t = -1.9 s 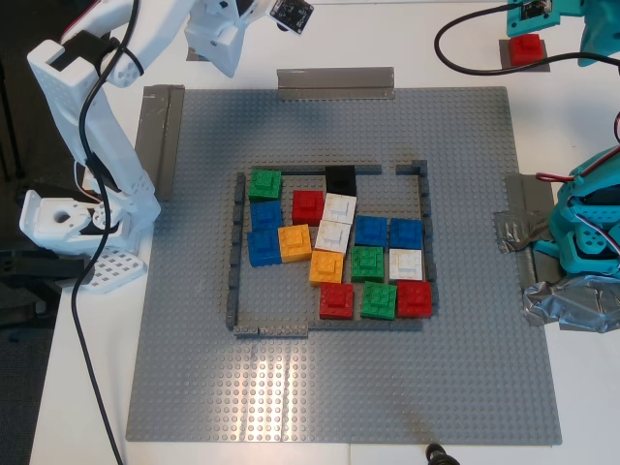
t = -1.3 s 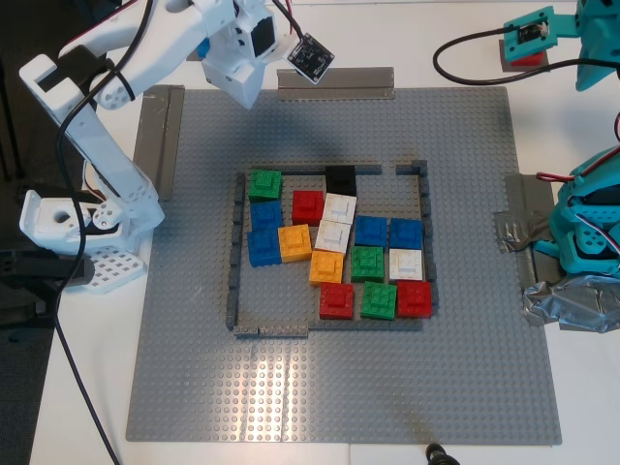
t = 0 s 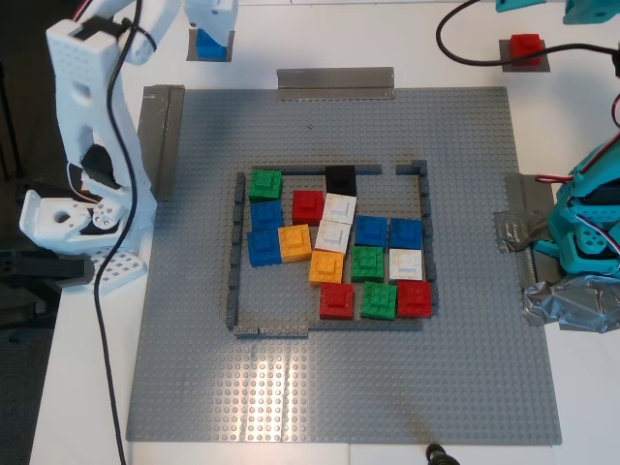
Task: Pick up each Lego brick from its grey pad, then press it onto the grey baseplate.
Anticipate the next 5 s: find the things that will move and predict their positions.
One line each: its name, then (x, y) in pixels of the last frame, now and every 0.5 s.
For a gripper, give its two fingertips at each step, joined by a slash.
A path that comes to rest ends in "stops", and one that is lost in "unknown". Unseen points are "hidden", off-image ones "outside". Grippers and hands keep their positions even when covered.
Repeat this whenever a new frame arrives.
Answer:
blue Lego brick: (211, 44) (211, 44) (211, 44) (211, 44) (211, 44) (211, 44) (211, 44) (211, 44) (211, 44) (226, 33) (251, 32)
robot's left gripper: (565, 18)/(565, 18) (549, 6)/(549, 6) (529, 10)/(529, 10) outside (524, 13)/outside (533, 12)/outside (530, 31)/(528, 13) (533, 32)/(531, 14) (538, 42)/(535, 25) (539, 39)/(535, 21) (537, 47)/(534, 29)
robot's right gripper: (227, 46)/(227, 45) (214, 33)/(214, 32) (210, 39)/(213, 25) (208, 45)/(211, 26) (214, 49)/(219, 30) (214, 48)/(218, 30) (216, 46)/(219, 29) (212, 45)/(215, 29) (211, 44)/(212, 37) (225, 37)/(227, 30) (246, 30)/(249, 22)

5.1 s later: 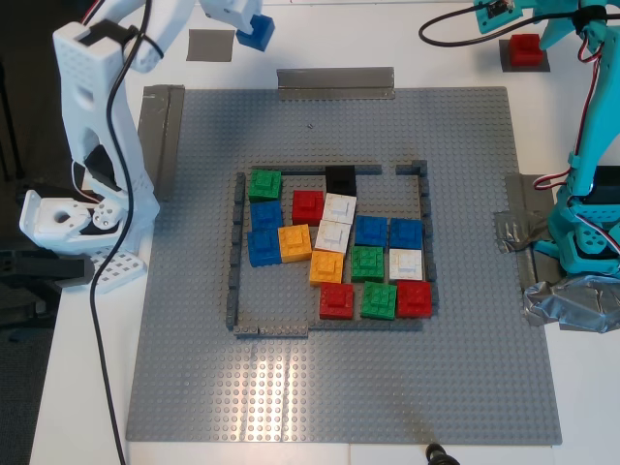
blue Lego brick: (256, 32) (276, 70) hidden hidden (302, 171) (300, 175) (300, 177) (303, 173) (302, 174) (299, 177) (302, 180)
red Lego brick: (526, 50) (526, 50) (527, 52) (530, 48) (536, 38) hidden hidden hidden hidden hidden hidden
robot's left gripper: (537, 47)/(534, 29) (534, 53)/(530, 36) (533, 51)/(530, 40) (531, 52)/(529, 45) (536, 48)/(535, 42) outside outside (509, 42)/(504, 33) (480, 63)/(474, 54) (477, 105)/(470, 98) (456, 131)/(449, 125)
robot's right gripper: (252, 33)/(256, 25) (269, 68)/(277, 61) (277, 112)/(286, 107) (275, 158)/(285, 156) (291, 169)/(301, 167) (289, 169)/(299, 167) (289, 176)/(299, 174) (289, 164)/(299, 162) (295, 158)/(305, 157) (283, 173)/(293, 172) (289, 182)/(298, 181)

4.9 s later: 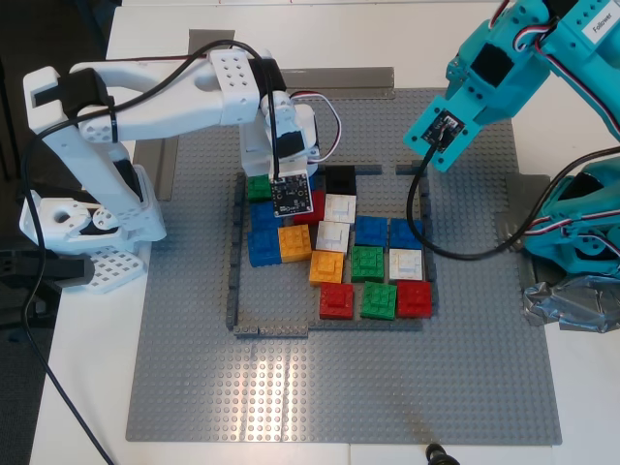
red Lego brick: hidden hidden hidden hidden (401, 178) (398, 182) (389, 187) (383, 193) (386, 200) (382, 201) (377, 204)
robot's left gripper: (461, 126)/(453, 119) (446, 145)/(439, 138) (430, 133)/(422, 127) (412, 142)/(403, 140) (406, 168)/(397, 167) (392, 174)/(383, 172) (390, 185)/(381, 183) (382, 187)/(373, 186) (383, 197)/(374, 196) (377, 195)/(368, 193) (375, 198)/(366, 197)
robot's right gripper: (288, 181)/(298, 180) (290, 191)/(300, 190) (294, 190)/(304, 189) (297, 187)/(313, 186) (292, 181)/(310, 179) (262, 152)/(268, 151) (237, 115)/(238, 114) (234, 79)/(235, 78) (235, 59)/(235, 59) (231, 55)/(231, 54) (224, 64)/(224, 64)

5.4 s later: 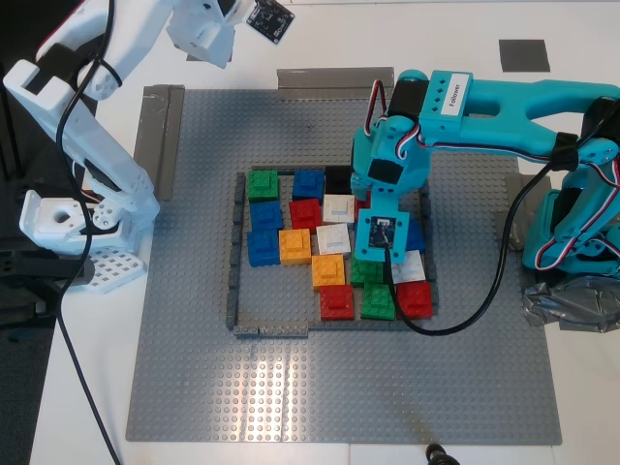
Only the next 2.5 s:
robot's left gripper: (368, 204)/(359, 202) (366, 203)/(357, 202) (377, 206)/(360, 203) (372, 191)/(355, 187) (401, 114)/(385, 106) (525, 23)/(518, 8)
robot's right gripper: (225, 67)/(226, 67) (226, 72)/(227, 72) (229, 77)/(229, 77) (226, 81)/(226, 81) (227, 84)/(228, 84) (230, 85)/(230, 85)

